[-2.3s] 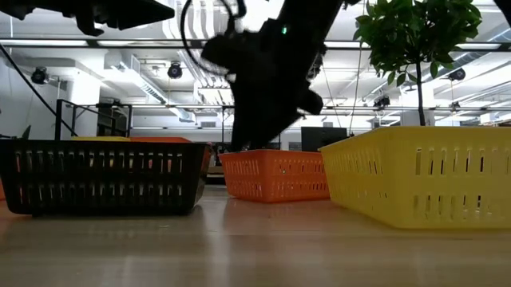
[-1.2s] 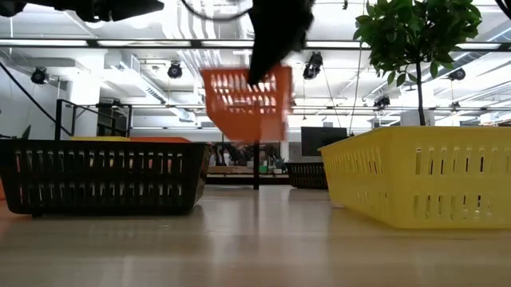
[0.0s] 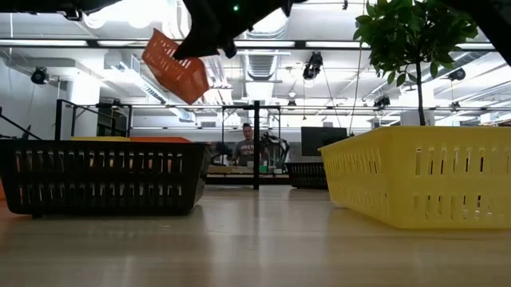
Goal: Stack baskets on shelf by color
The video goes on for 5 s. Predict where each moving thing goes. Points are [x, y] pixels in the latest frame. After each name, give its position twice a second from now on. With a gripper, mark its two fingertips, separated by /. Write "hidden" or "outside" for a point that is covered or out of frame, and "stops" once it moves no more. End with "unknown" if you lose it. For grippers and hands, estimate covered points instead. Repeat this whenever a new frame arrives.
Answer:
orange plastic basket: [176, 68] [166, 73] [164, 109] [168, 120] [168, 139] [168, 147] stops
robot's right gripper: [175, 61]/[175, 61] [164, 72]/[164, 72] [160, 105]/[160, 105] [163, 117]/[163, 117] [162, 118]/[164, 117] [160, 110]/[166, 108] [176, 108]/[178, 108] [199, 139]/[199, 139] [195, 139]/[195, 139] [199, 142]/[199, 142] [189, 140]/[189, 140]

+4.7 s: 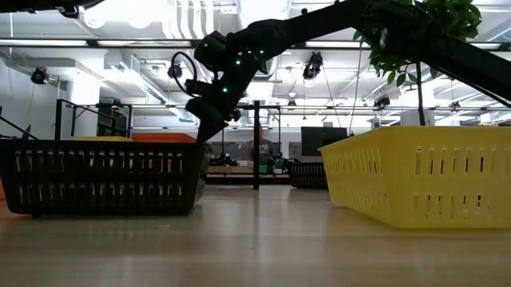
robot's right gripper: [193, 143]/[193, 143] [190, 141]/[190, 141] [191, 137]/[191, 137] [184, 136]/[184, 136] [183, 122]/[183, 122] [179, 115]/[179, 115] [192, 120]/[192, 120] [208, 109]/[208, 109] [232, 126]/[227, 122] [220, 156]/[200, 140] [202, 178]/[181, 165]

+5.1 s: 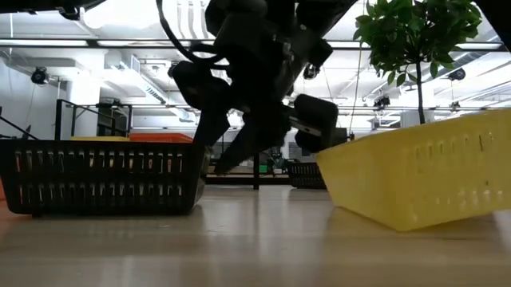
black plastic basket: [104, 177] [133, 152] [176, 83] [198, 90] [214, 117] [224, 135] [224, 140] [225, 143] [227, 152] stops
robot's left gripper: outside outside outside outside outside outside outside outside outside outside [191, 10]/[191, 10]
robot's right gripper: [198, 175]/[180, 165] [185, 146]/[184, 145] [188, 78]/[188, 78] [216, 96]/[216, 96] [212, 110]/[212, 110] [216, 132]/[216, 132] [217, 137]/[217, 137] [216, 137]/[217, 137] [212, 127]/[215, 124] [232, 82]/[232, 82] [293, 68]/[293, 68]

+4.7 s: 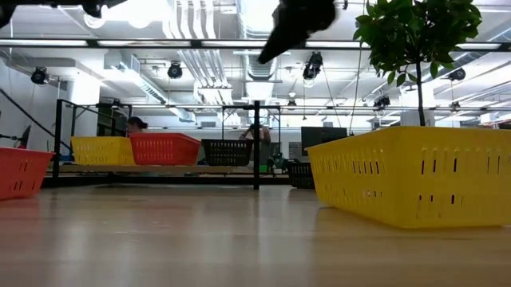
robot's left gripper: outside [215, 44]/[215, 44] [233, 114]/[233, 114] [211, 138]/[211, 138] [203, 137]/[203, 137] [206, 122]/[206, 122] [198, 136]/[198, 136] [217, 87]/[217, 87] [187, 23]/[187, 23] [188, 11]/[188, 11] outside
robot's right gripper: [254, 72]/[254, 72] [304, 61]/[304, 61] [316, 77]/[316, 77] [315, 77]/[315, 77] [315, 77]/[315, 77] [316, 78]/[316, 78] [316, 78]/[316, 78] [319, 84]/[318, 84] [320, 87]/[319, 87] stops

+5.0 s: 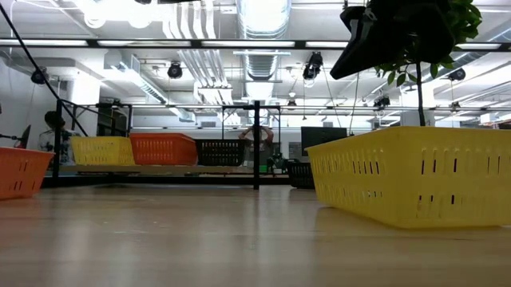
orange plastic basket: [10, 173] [10, 173] [10, 173] [10, 173] [10, 173] [10, 173] [13, 173] [40, 174] [64, 174] [64, 174] [55, 169]
robot's left gripper: outside outside outside [207, 6]/[207, 6] [76, 92]/[76, 92] [40, 118]/[44, 118] [18, 154]/[34, 153] [108, 147]/[121, 141] [71, 106]/[47, 96] [39, 138]/[2, 128] [21, 159]/[10, 158]

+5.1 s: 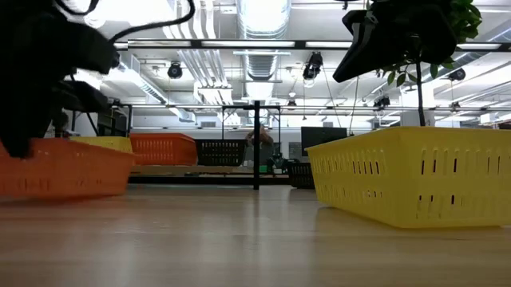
orange plastic basket: [53, 168] [146, 59] [184, 38] [170, 103] [169, 117] [167, 130] [166, 144] stops
robot's left gripper: [22, 150]/[20, 150] outside [173, 25]/[173, 25] [171, 93]/[171, 93] [166, 117]/[166, 117] [168, 130]/[167, 131] [168, 119]/[165, 120] [223, 43]/[221, 43] [205, 9]/[203, 10] [194, 10]/[192, 10] [190, 9]/[188, 8]
robot's right gripper: [323, 91]/[322, 91] [322, 90]/[322, 90] [322, 90]/[322, 90] [322, 91]/[322, 91] [322, 91]/[322, 91] [323, 92]/[323, 92] [323, 93]/[323, 93] [320, 96]/[320, 96] [305, 75]/[306, 76] [318, 99]/[324, 101] [289, 127]/[294, 126]

